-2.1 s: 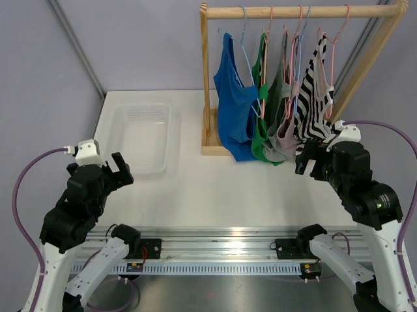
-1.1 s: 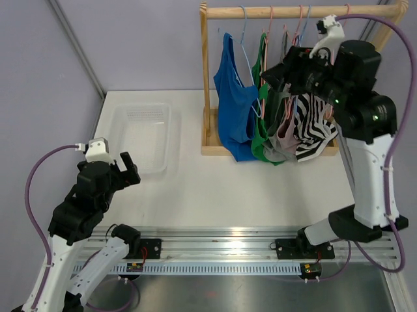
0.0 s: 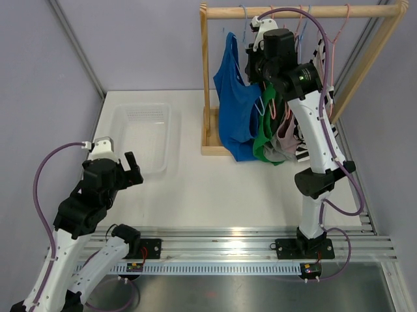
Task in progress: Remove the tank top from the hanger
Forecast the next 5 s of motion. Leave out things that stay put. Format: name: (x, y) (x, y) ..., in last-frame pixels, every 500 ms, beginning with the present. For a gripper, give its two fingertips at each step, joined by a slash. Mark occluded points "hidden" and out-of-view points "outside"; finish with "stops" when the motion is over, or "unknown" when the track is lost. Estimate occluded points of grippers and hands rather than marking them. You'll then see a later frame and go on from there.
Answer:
blue tank top: (237, 107) (238, 105) (246, 119) (244, 153) (244, 161) (242, 161) (234, 167) (225, 175) (218, 182) (212, 185) (212, 185)
light blue wire hanger: (245, 65) (246, 61) (255, 86) (251, 138) (251, 150) (251, 154) (244, 167) (222, 126) (229, 91) (265, 93) (247, 62)
robot's left gripper: (112, 172)/(138, 167) (119, 169)/(145, 165) (137, 146)/(161, 147) (184, 136)/(207, 144) (204, 138)/(223, 145) (208, 133)/(208, 133) (172, 134)/(172, 134) (173, 164)/(173, 164) (175, 170)/(175, 170) (159, 167)/(182, 176) (155, 169)/(178, 178)
robot's right gripper: (247, 71)/(247, 71) (248, 66)/(248, 66) (259, 92)/(259, 92) (252, 156)/(252, 156) (251, 162)/(251, 162) (252, 165)/(252, 165) (257, 181)/(257, 181) (234, 144)/(234, 144) (238, 89)/(238, 89) (265, 111)/(265, 111) (246, 73)/(246, 73)

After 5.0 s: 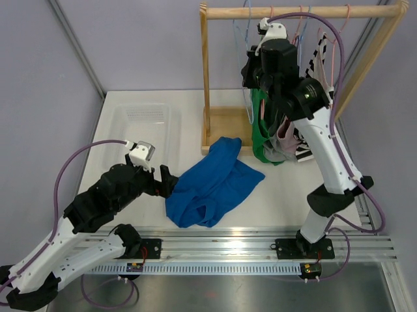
blue tank top: (212, 185) (212, 185) (212, 185) (213, 185) (203, 177) (165, 149) (135, 133) (141, 144) stops
light blue wire hanger: (246, 60) (241, 59) (241, 64) (243, 65) (240, 63) (237, 62) (239, 62) (236, 62) (239, 61) (237, 61) (242, 64)
robot's left gripper: (155, 170)/(178, 178) (159, 170)/(183, 176) (187, 176)/(209, 183) (199, 191)/(212, 196) (201, 184)/(201, 184) (152, 119)/(153, 119) (118, 108)/(136, 103) (129, 120)/(155, 117) (142, 157)/(166, 158) stops
robot's right gripper: (245, 71)/(245, 71) (238, 74)/(246, 74) (247, 79)/(274, 76) (269, 131)/(291, 119) (279, 143)/(299, 127) (279, 140)/(302, 126) (288, 129)/(314, 121) (264, 87)/(291, 86) (261, 70)/(273, 70) (267, 69)/(267, 69) (275, 63)/(276, 63)

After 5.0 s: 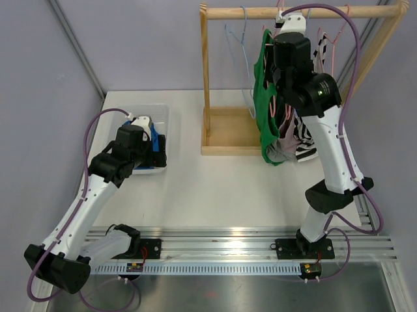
green tank top: (267, 103) (274, 103) (269, 135) (266, 167) (259, 168) (241, 171) (217, 190) (216, 214) stops
pink wire hanger: (272, 60) (287, 66) (287, 125) (276, 165) (267, 171) (250, 162) (235, 124) (254, 88) (254, 93) (239, 62) (232, 61)
robot's left gripper: (141, 156)/(165, 157) (151, 150)/(175, 153) (189, 133)/(209, 144) (219, 134)/(242, 149) (227, 140)/(227, 140) (159, 124)/(159, 124) (198, 151)/(198, 151) (202, 177)/(205, 179) (177, 169)/(200, 177) (157, 174)/(181, 182) (158, 175)/(181, 183)
robot's right gripper: (274, 64)/(274, 64) (291, 65)/(291, 65) (296, 130)/(296, 130) (282, 173)/(282, 173) (281, 173)/(281, 173) (272, 180)/(272, 180) (252, 148)/(252, 148) (276, 111)/(276, 111) (261, 105)/(261, 105) (243, 73)/(243, 73) (234, 68)/(234, 68)

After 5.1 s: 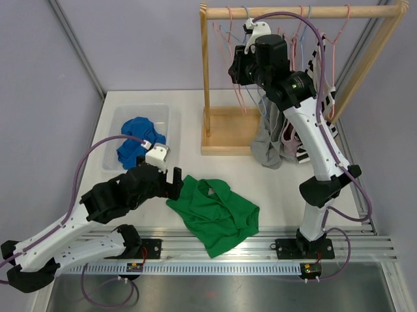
green tank top: (216, 214) (216, 214) (218, 215) (209, 192) (161, 144) (140, 134) (145, 138) stops
robot's left gripper: (159, 175)/(183, 183) (188, 188)/(210, 196) (214, 208)/(216, 210) (203, 184)/(204, 184) (135, 121)/(136, 121) (116, 108)/(141, 106) (121, 123)/(149, 120) (139, 162)/(164, 164) (142, 167)/(166, 169) stops
robot's right gripper: (231, 71)/(238, 70) (248, 88)/(273, 82) (272, 133)/(293, 120) (279, 142)/(301, 128) (286, 142)/(309, 131) (282, 121)/(309, 116) (277, 92)/(303, 92) (289, 70)/(303, 71) (291, 65)/(302, 65) (284, 67)/(292, 66) (281, 66)/(281, 66)

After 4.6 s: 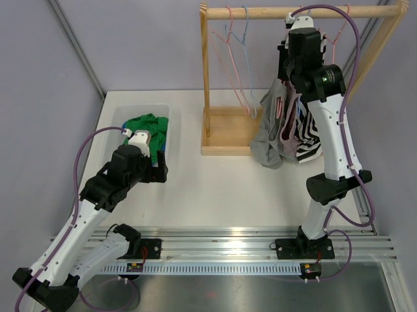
grey tank top: (272, 112) (272, 110) (272, 108) (270, 133) (268, 157) (257, 171) (230, 176) (218, 192) (226, 205) stops
pink wire hanger: (287, 64) (285, 63) (285, 65) (278, 111) (272, 158) (264, 175) (253, 158) (248, 131) (287, 87) (295, 95) (284, 81)
robot's left gripper: (143, 167)/(167, 169) (143, 167)/(167, 169) (145, 163)/(169, 166) (177, 146)/(200, 154) (214, 150)/(236, 162) (216, 151)/(216, 151) (144, 122)/(144, 122) (189, 154)/(189, 154) (209, 189)/(210, 189) (182, 181)/(200, 189) (162, 174)/(187, 182)
robot's right gripper: (284, 68)/(288, 67) (280, 65)/(280, 65) (287, 71)/(287, 71) (283, 140)/(283, 140) (273, 183)/(273, 183) (269, 183)/(269, 183) (262, 176)/(262, 176) (263, 152)/(263, 152) (285, 115)/(285, 115) (294, 114)/(294, 114) (284, 85)/(284, 85)

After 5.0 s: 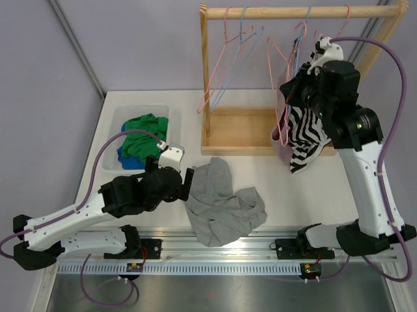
grey tank top: (225, 205) (225, 205) (225, 205) (225, 205) (226, 206) (213, 198) (187, 178) (159, 154) (139, 139) (136, 140) (136, 140)
pink wire hanger: (285, 81) (269, 73) (254, 66) (250, 62) (244, 61) stops
robot's left gripper: (163, 174)/(188, 183) (158, 175)/(183, 183) (161, 175)/(186, 184) (182, 181)/(205, 191) (204, 196)/(224, 207) (213, 201)/(213, 201) (162, 139)/(162, 139) (117, 107)/(118, 107) (120, 124)/(143, 118) (129, 145)/(155, 145) (136, 156)/(160, 159)
robot's right gripper: (284, 88)/(284, 88) (275, 63)/(275, 63) (247, 69)/(247, 69) (241, 73)/(253, 72) (260, 74)/(290, 72) (278, 105)/(307, 101) (285, 120)/(313, 116) (288, 119)/(318, 116) (283, 108)/(313, 108) (295, 71)/(318, 74) (292, 65)/(300, 66)

